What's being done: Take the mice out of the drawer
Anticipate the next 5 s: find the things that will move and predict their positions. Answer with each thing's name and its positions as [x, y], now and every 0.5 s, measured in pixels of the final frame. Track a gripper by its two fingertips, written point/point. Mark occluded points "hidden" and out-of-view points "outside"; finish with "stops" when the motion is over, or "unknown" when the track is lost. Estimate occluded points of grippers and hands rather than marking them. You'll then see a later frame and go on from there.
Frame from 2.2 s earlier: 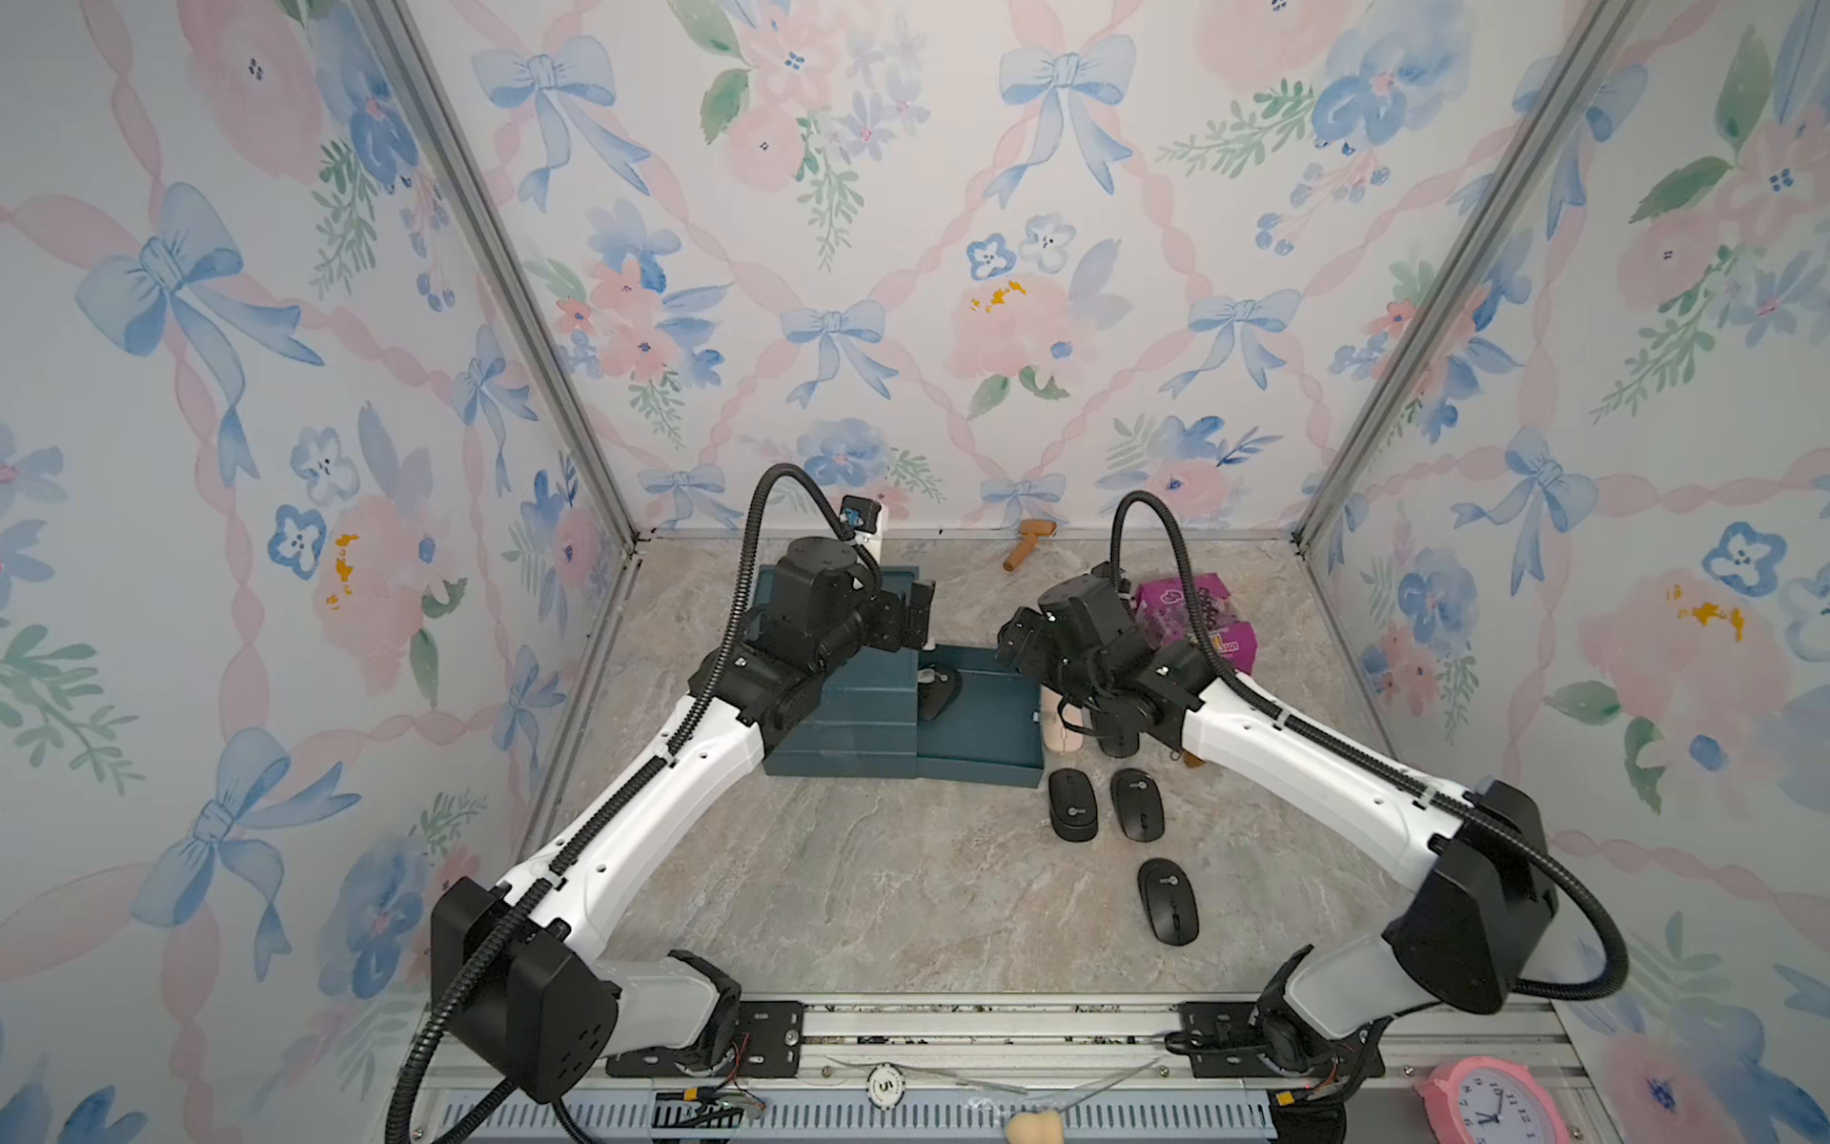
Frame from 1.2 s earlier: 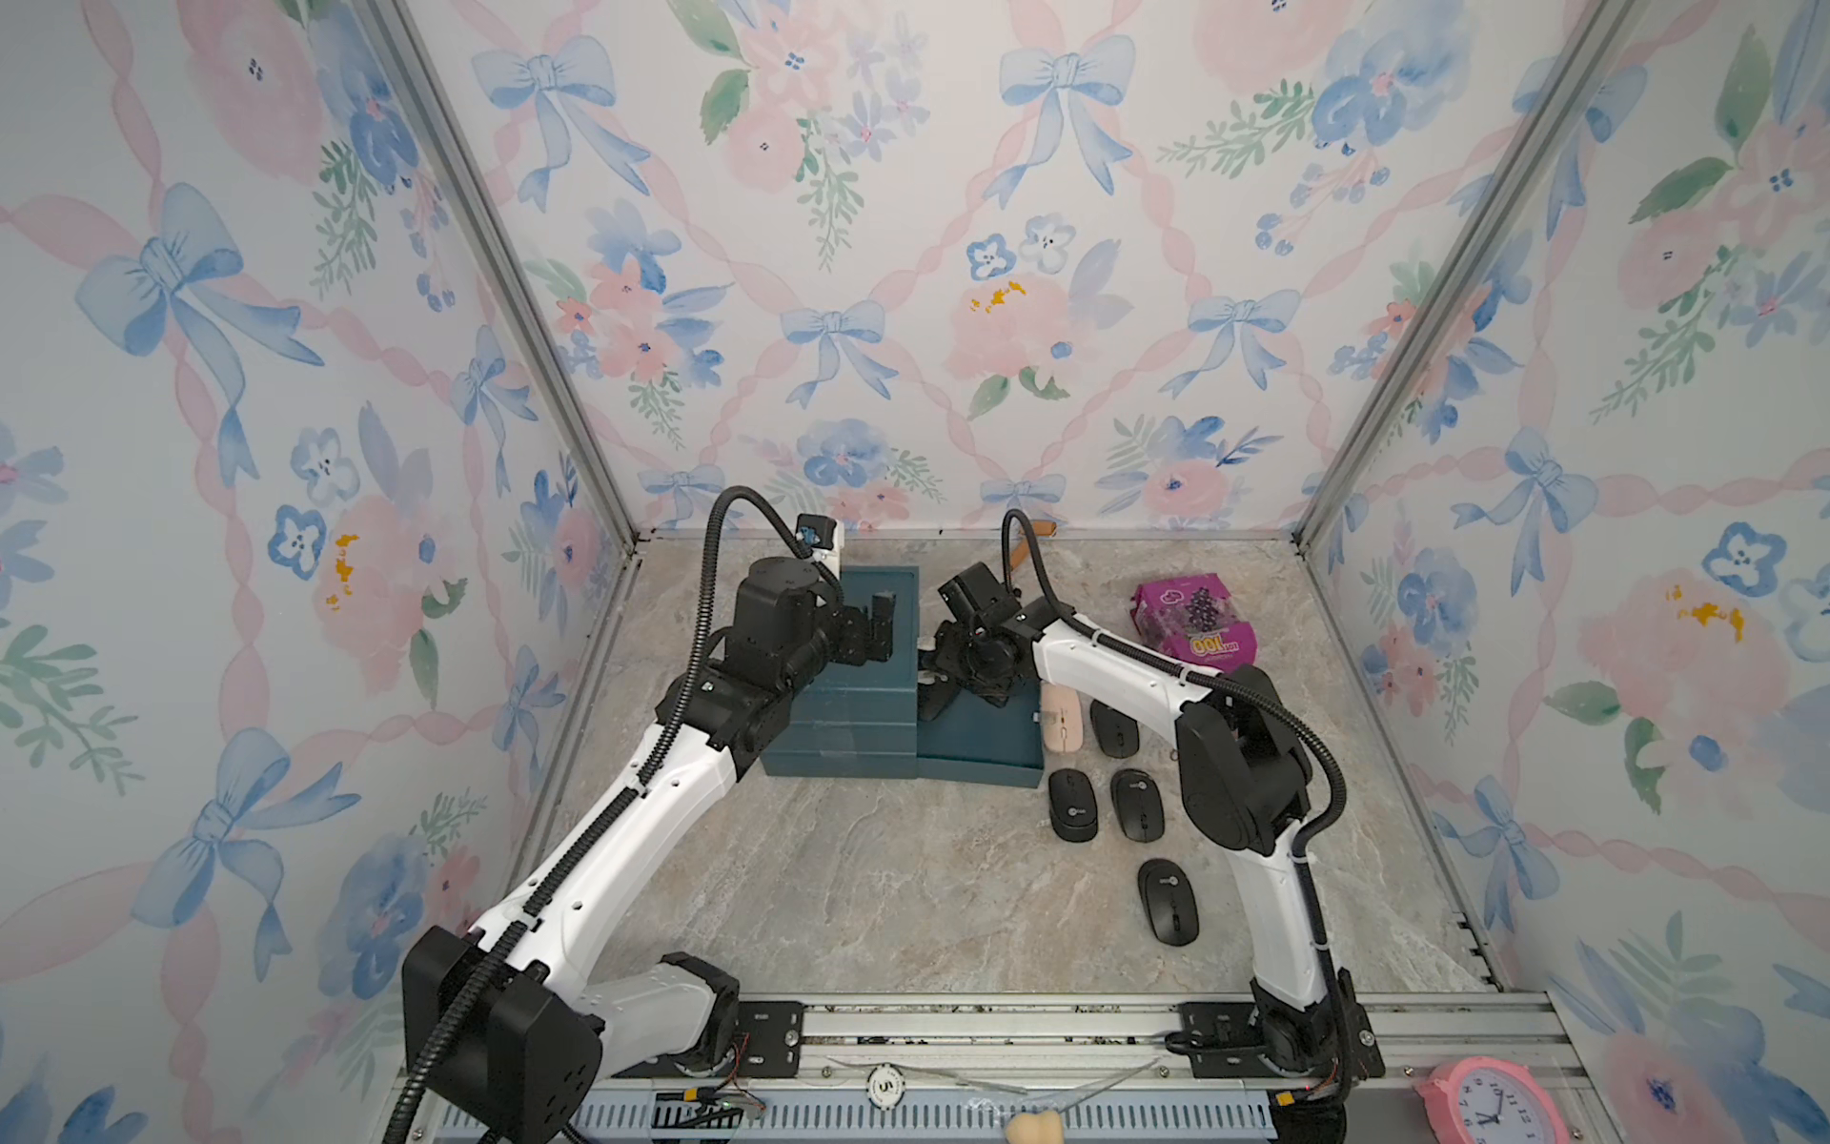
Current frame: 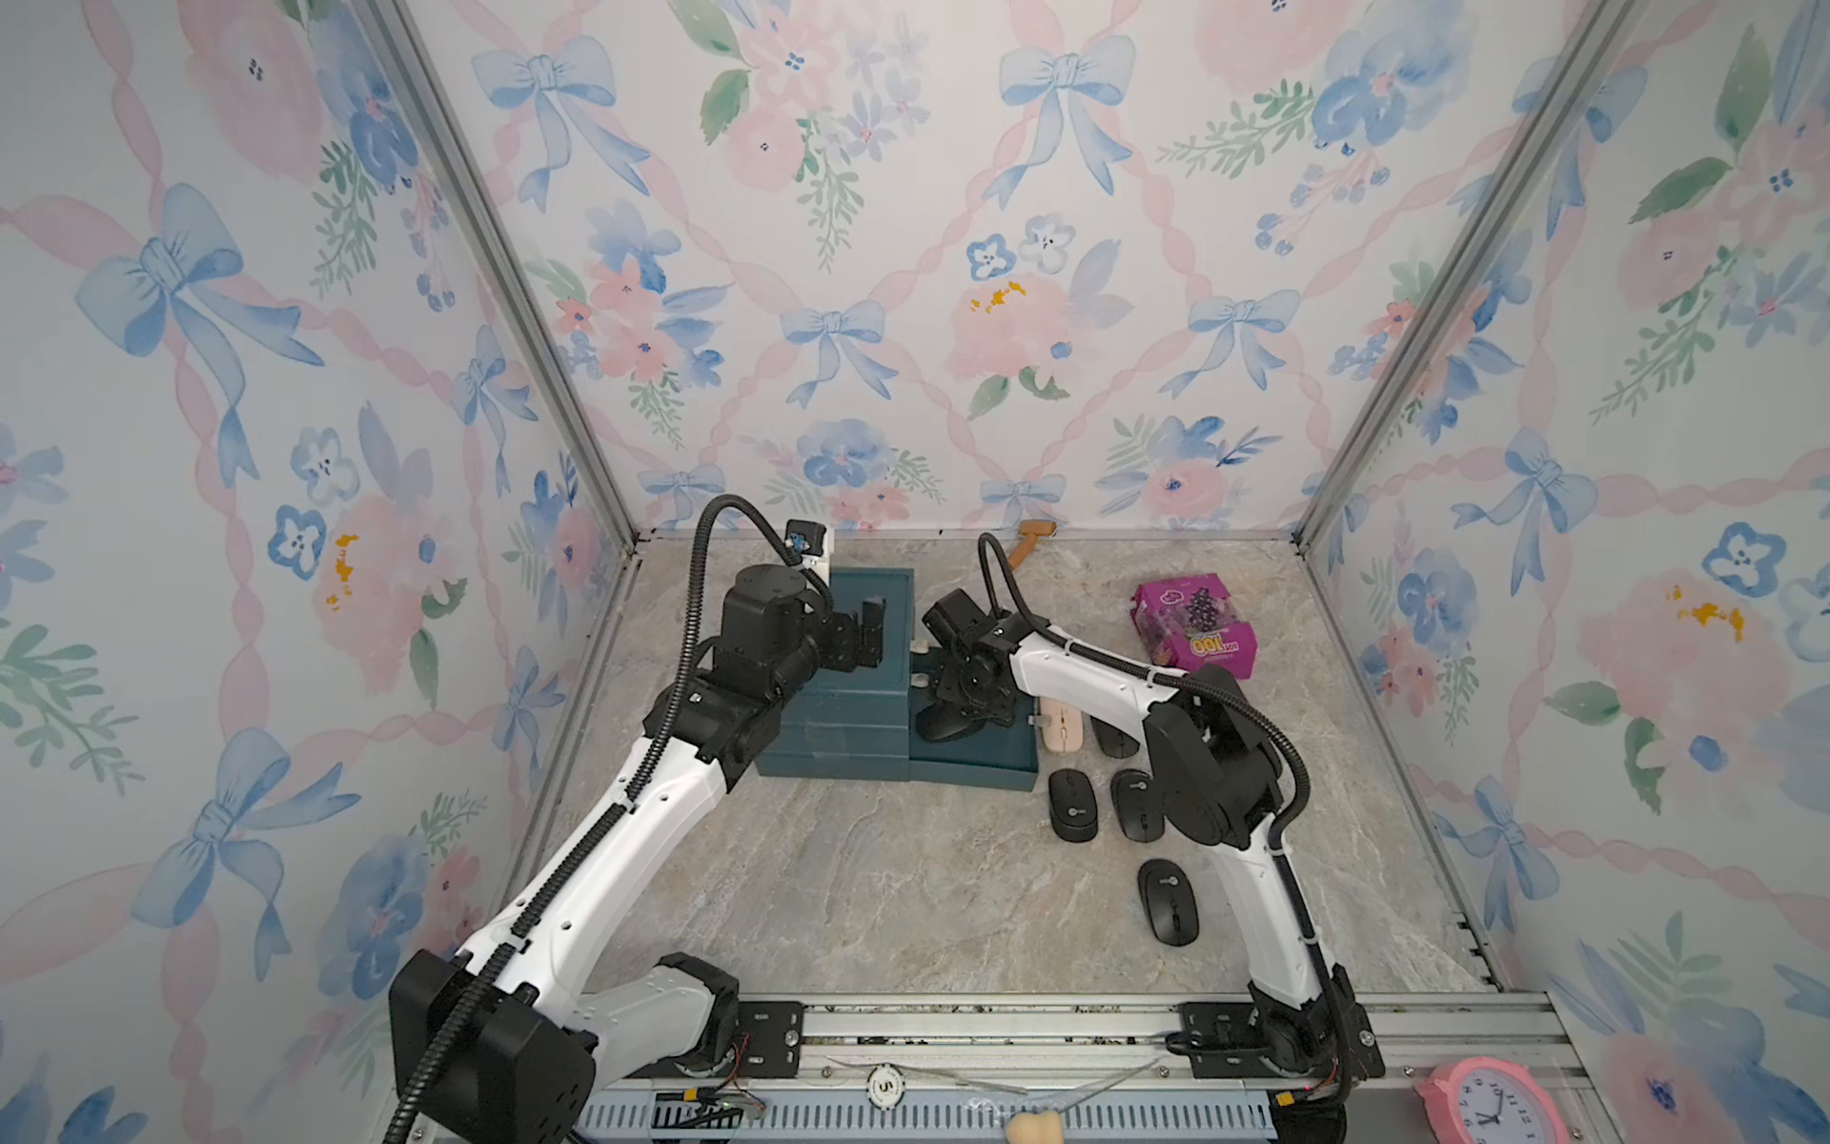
black computer mouse: [946, 721] [952, 724] [952, 724] [952, 724] [948, 721] [944, 716] [944, 713] [955, 716] [972, 721] [984, 726] [989, 706]

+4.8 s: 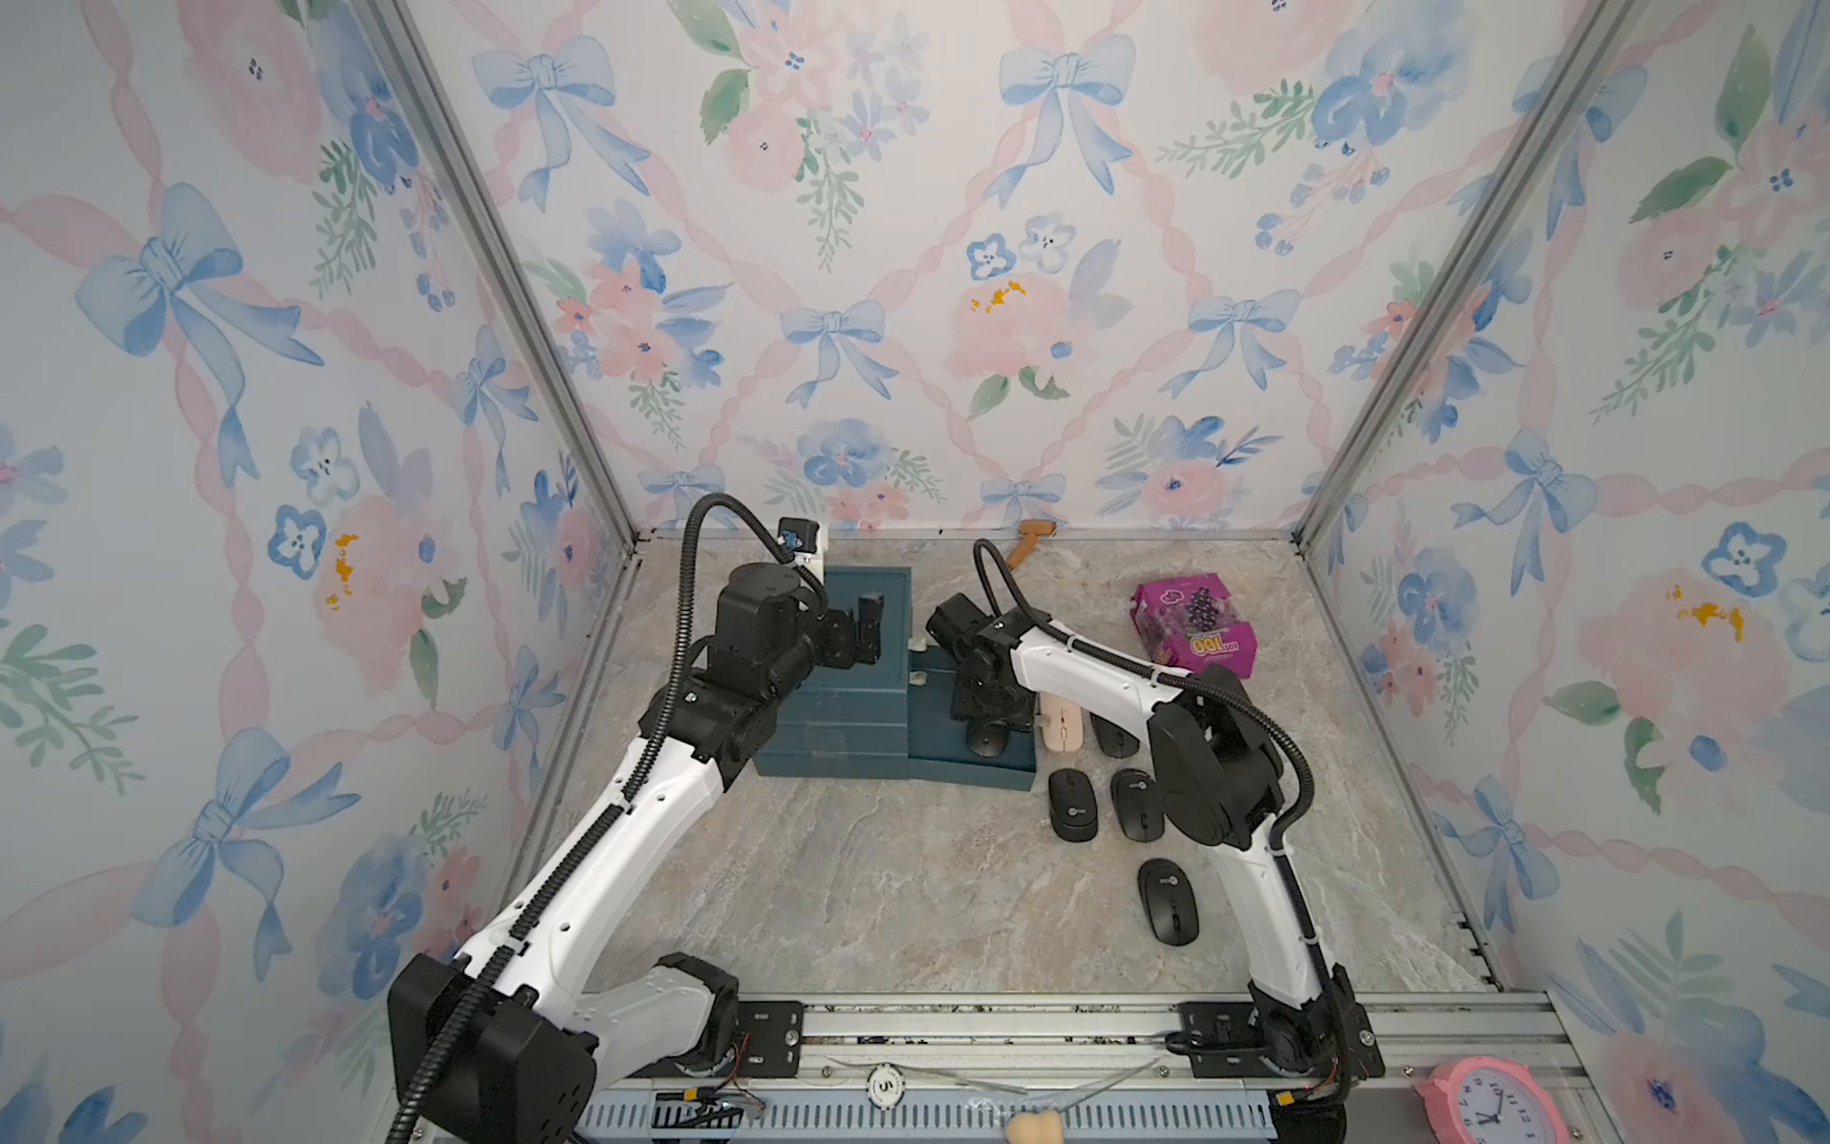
black computer mouse: [987, 726] [992, 675] [1035, 689] [1087, 821] [1107, 895] stops
teal drawer: [969, 718] [969, 718] [969, 718] [969, 718] [969, 718] [969, 718] [969, 718] [969, 718] [969, 718] [963, 717] [926, 713]
robot's left gripper: [802, 590]/[880, 599] [810, 591]/[887, 601] [891, 593]/[957, 623] [915, 580]/[980, 613] [915, 575]/[980, 606] [912, 575]/[979, 603] [900, 566]/[970, 593] [753, 557]/[829, 555] [731, 606]/[801, 596] [753, 612]/[818, 603] [776, 620]/[839, 615]
robot's right gripper: [969, 713]/[1010, 720] [972, 664]/[1012, 673] [1005, 683]/[1048, 686] [1058, 810]/[1103, 805] [1083, 888]/[1128, 883] [1075, 886]/[1131, 883] [1058, 827]/[1132, 826] [1056, 729]/[1125, 742] [1057, 716]/[1123, 729] [1036, 723]/[1099, 733] [993, 719]/[1055, 725]

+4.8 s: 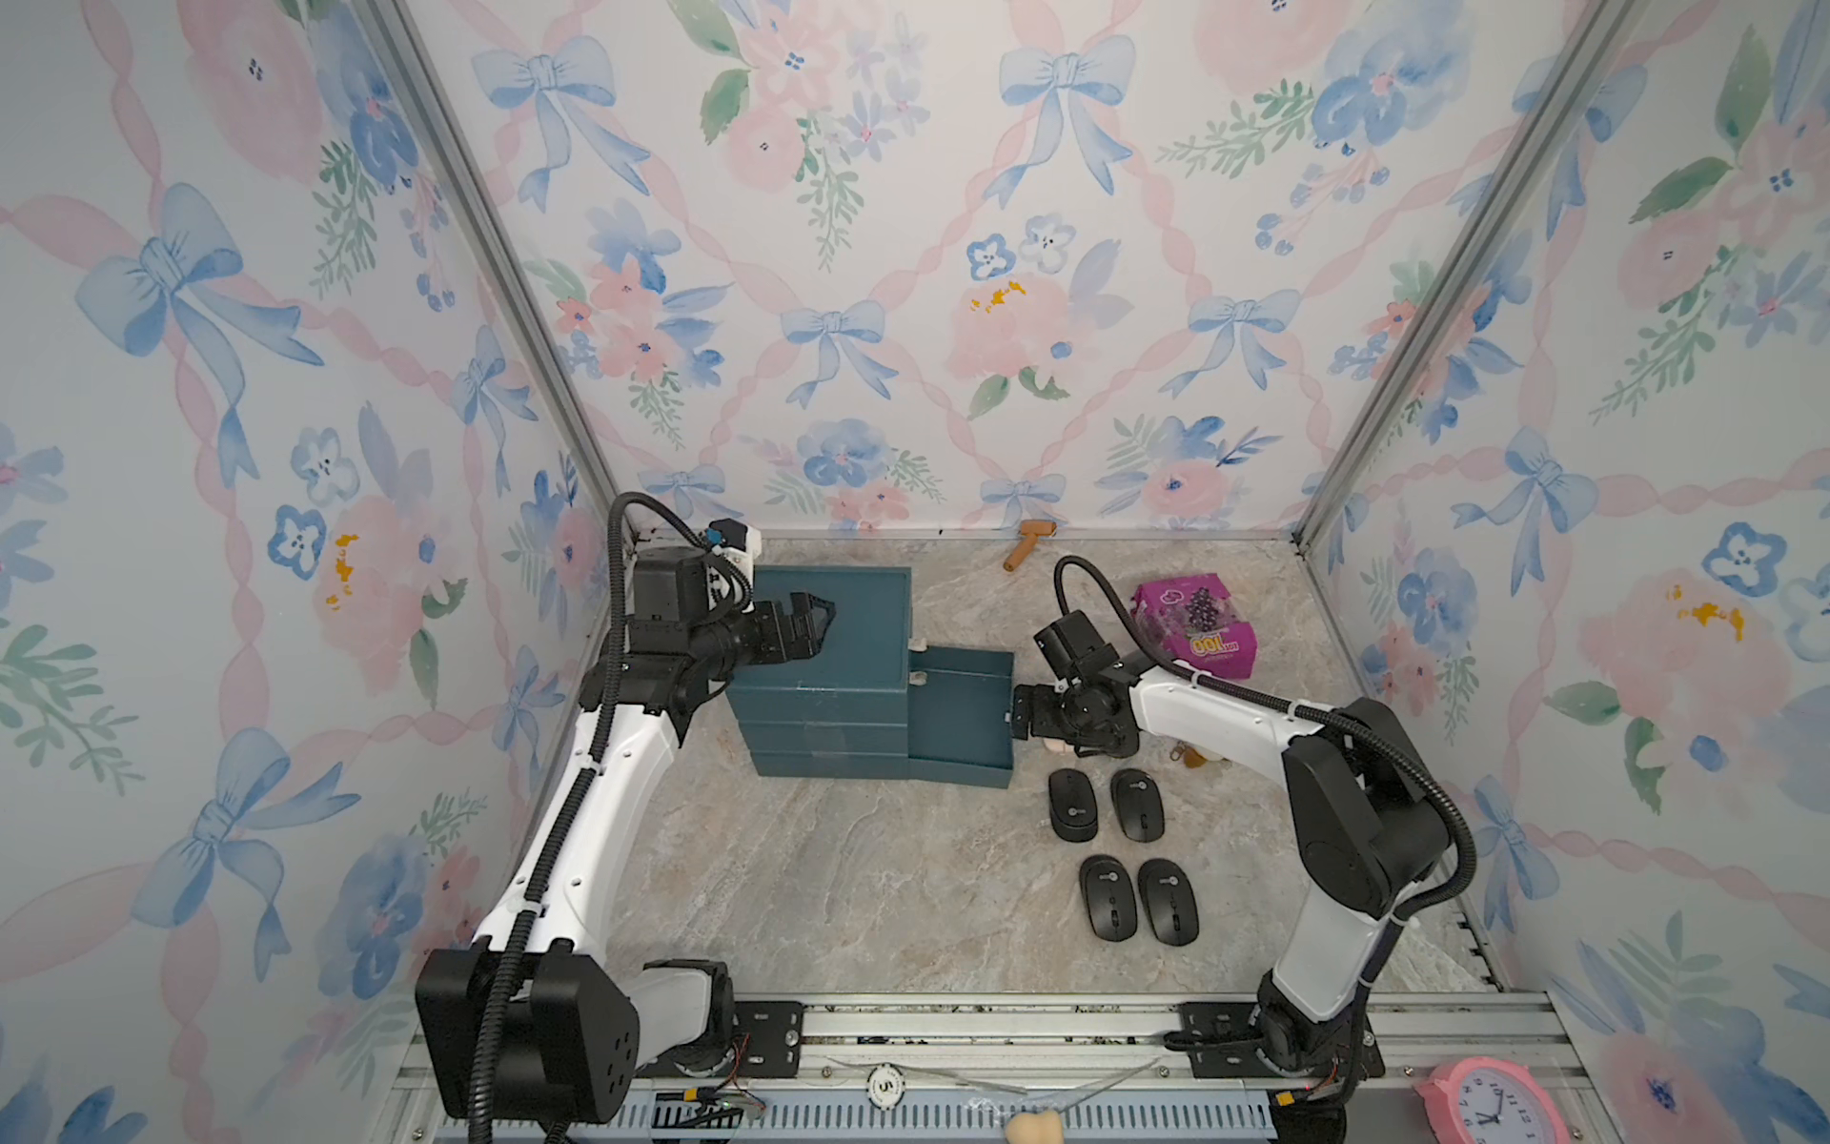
teal drawer cabinet: [823, 672] [823, 672] [822, 672] [819, 671] [836, 670] [884, 687] [914, 709] stops
teal drawer: [949, 715] [892, 709] [867, 709] [852, 709] hidden hidden hidden hidden hidden hidden hidden
robot's left gripper: [769, 615]/[832, 609] [783, 625]/[846, 621] [796, 625]/[857, 625] [727, 613]/[796, 602] [742, 641]/[803, 625] [809, 680]/[873, 674] [830, 711]/[893, 700] [746, 626]/[824, 618] [681, 704]/[753, 687] [674, 715]/[745, 696] [695, 697]/[766, 687]
robot's right gripper: [1014, 724]/[1077, 732] [957, 714]/[1019, 717] [918, 713]/[979, 714] [912, 714]/[972, 716] [909, 713]/[969, 717] [971, 748]/[1036, 747] [1003, 757]/[1071, 754] [1058, 675]/[1131, 680] [1199, 701]/[1277, 714] [1252, 719]/[1332, 744] [1260, 719]/[1333, 750]

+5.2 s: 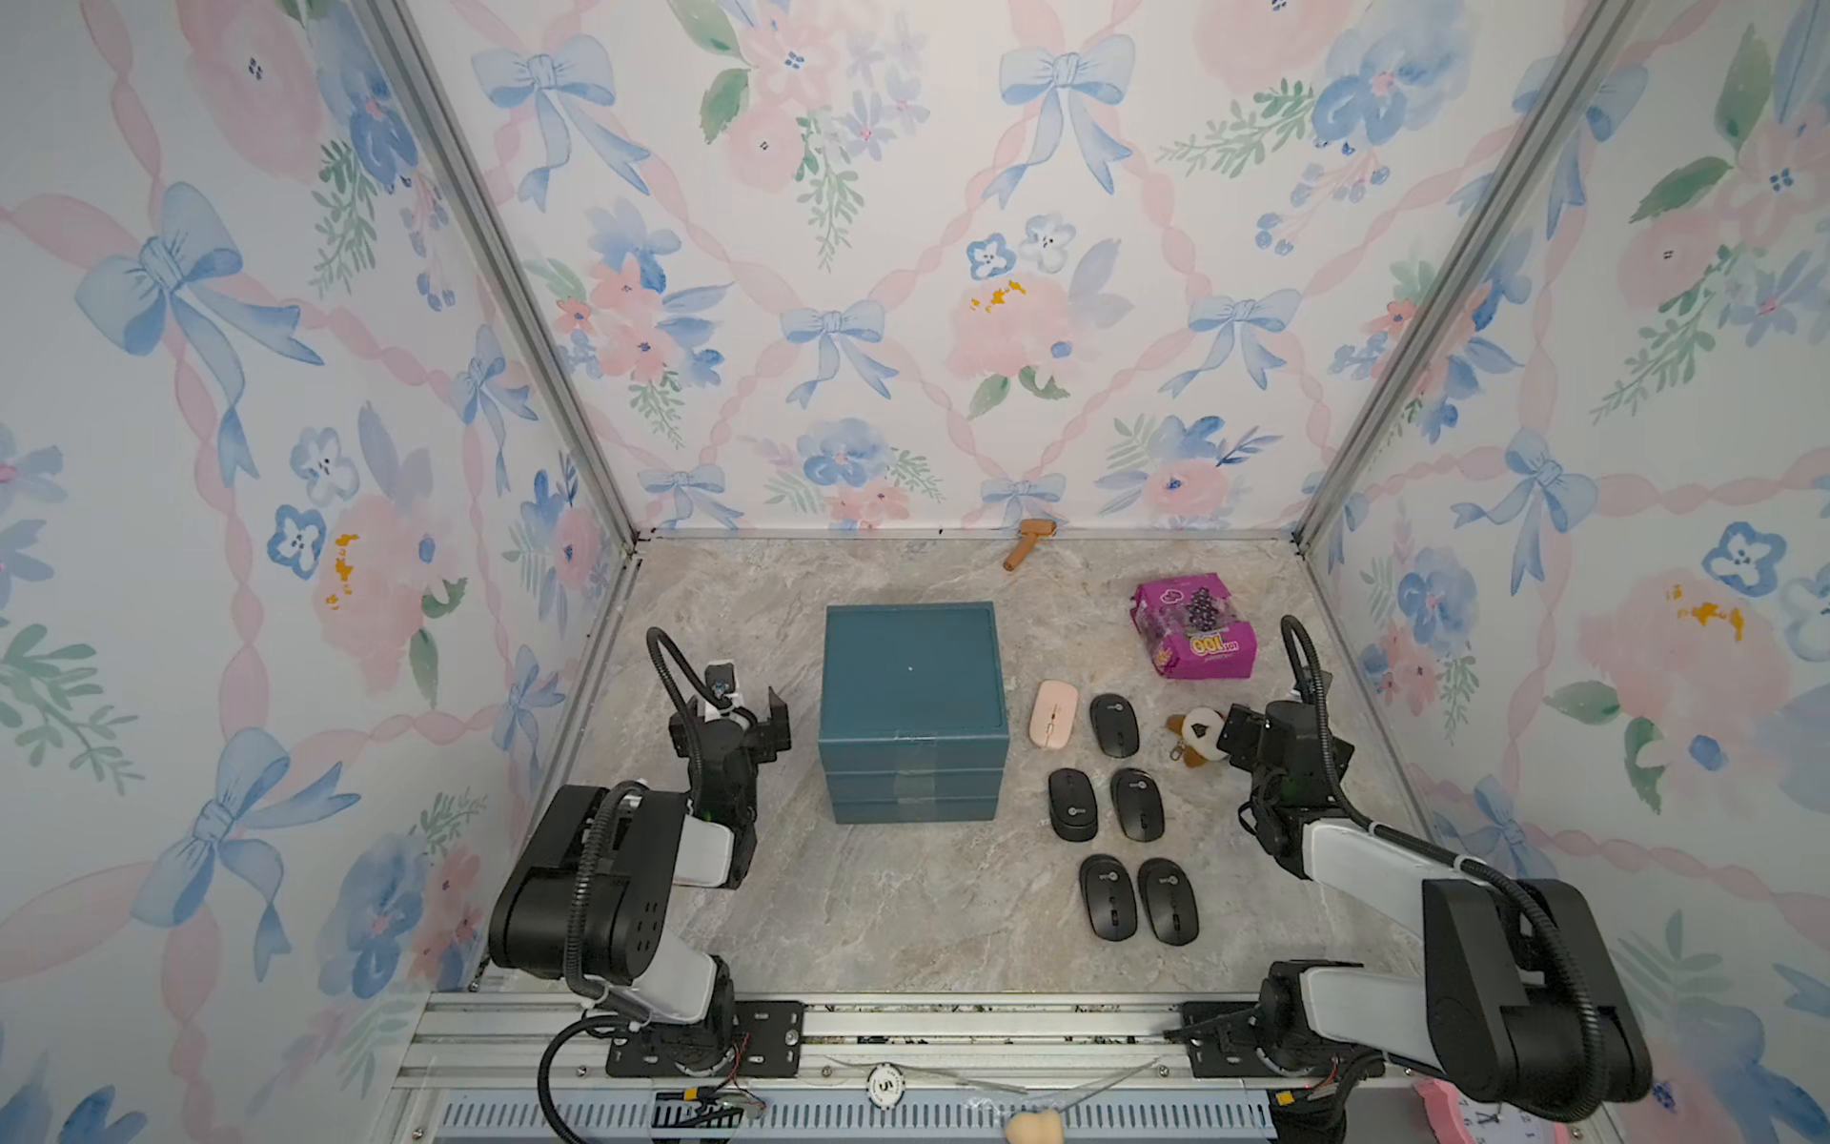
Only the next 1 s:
robot's right gripper: [1248, 711]/[1320, 737] [1200, 682]/[1270, 692] [1179, 693]/[1246, 697]

